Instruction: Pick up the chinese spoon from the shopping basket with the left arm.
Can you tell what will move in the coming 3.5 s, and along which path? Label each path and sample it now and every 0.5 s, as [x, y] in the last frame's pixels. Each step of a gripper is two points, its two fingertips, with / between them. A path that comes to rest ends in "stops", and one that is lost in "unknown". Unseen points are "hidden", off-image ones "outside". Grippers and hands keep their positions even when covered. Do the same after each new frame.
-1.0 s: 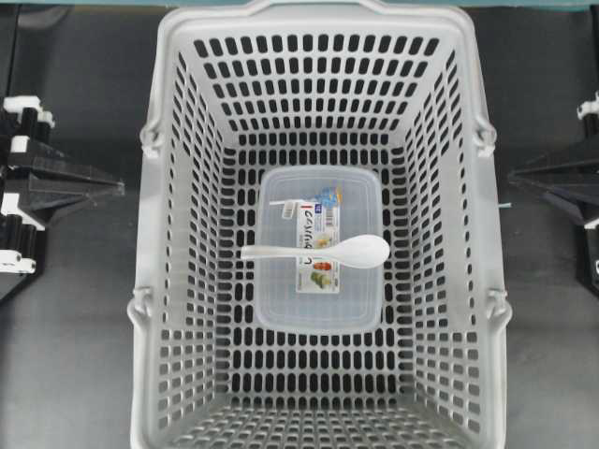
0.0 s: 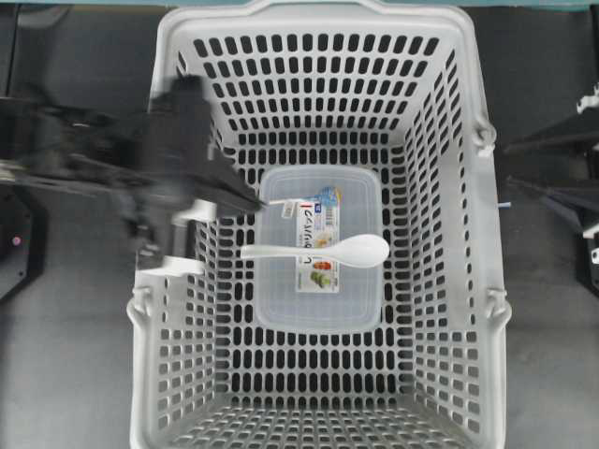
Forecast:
white chinese spoon: [320, 251] [320, 251] [320, 251] [320, 254] [319, 260] [328, 240] [332, 220] [329, 214]
left gripper: [265, 202]/[263, 208] [279, 209]/[276, 224] [301, 225]/[295, 255] [298, 238]/[294, 263] [296, 247]/[295, 259] [299, 227]/[297, 238] [298, 207]/[295, 218] [295, 201]/[292, 212]
right gripper: [504, 149]/[507, 181] [501, 135]/[506, 190] stops

